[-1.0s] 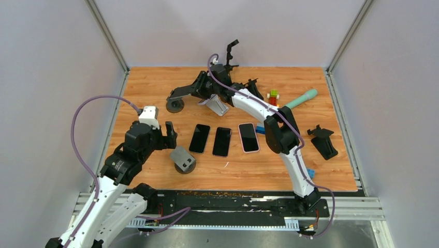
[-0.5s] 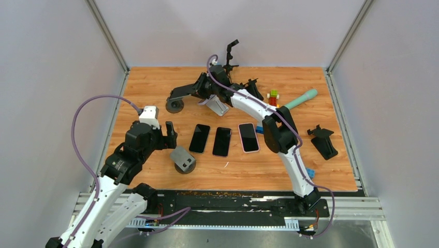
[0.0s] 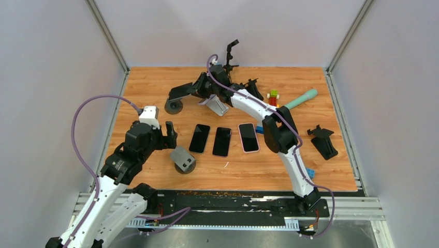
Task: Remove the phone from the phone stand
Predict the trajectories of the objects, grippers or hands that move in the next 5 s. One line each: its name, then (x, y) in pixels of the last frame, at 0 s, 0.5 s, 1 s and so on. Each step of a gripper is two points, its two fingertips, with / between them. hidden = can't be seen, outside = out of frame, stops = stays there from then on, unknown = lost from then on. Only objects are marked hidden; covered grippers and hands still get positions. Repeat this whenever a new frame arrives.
black phone: (182, 91) (187, 93) (193, 95) (201, 112) (207, 124) (209, 130) (209, 132) (209, 133) (209, 135) (218, 148) (224, 171)
robot's left gripper: (156, 133)/(176, 134) (156, 133)/(176, 133) (162, 130)/(182, 134) (179, 121)/(196, 131) (196, 127)/(209, 140) (200, 127)/(212, 142) (201, 128)/(213, 143) (202, 128)/(212, 141) (200, 129)/(211, 141) (213, 146)/(223, 158) (219, 166)/(227, 179)
robot's right gripper: (189, 90)/(191, 92) (191, 81)/(193, 82) (203, 90)/(205, 91) (212, 109)/(213, 109) (214, 120)/(215, 120) (214, 126)/(215, 126) (215, 126)/(216, 126) (215, 125)/(216, 126) (226, 113)/(234, 114) (250, 112)/(263, 112) (255, 119)/(268, 120)

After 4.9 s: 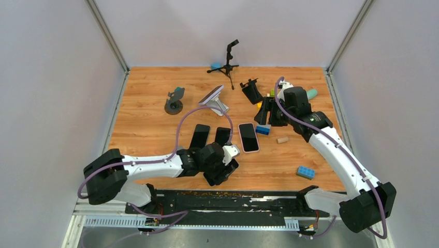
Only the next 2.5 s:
robot's left gripper: (218, 166)/(227, 178) (225, 164)/(233, 176) (226, 163)/(234, 176) (222, 161)/(232, 177) (218, 121)/(236, 135) (166, 123)/(190, 129)
robot's right gripper: (255, 119)/(268, 119) (256, 120)/(269, 121) (257, 120)/(270, 121) (257, 120)/(271, 121) (268, 108)/(289, 108) (294, 104)/(320, 105)

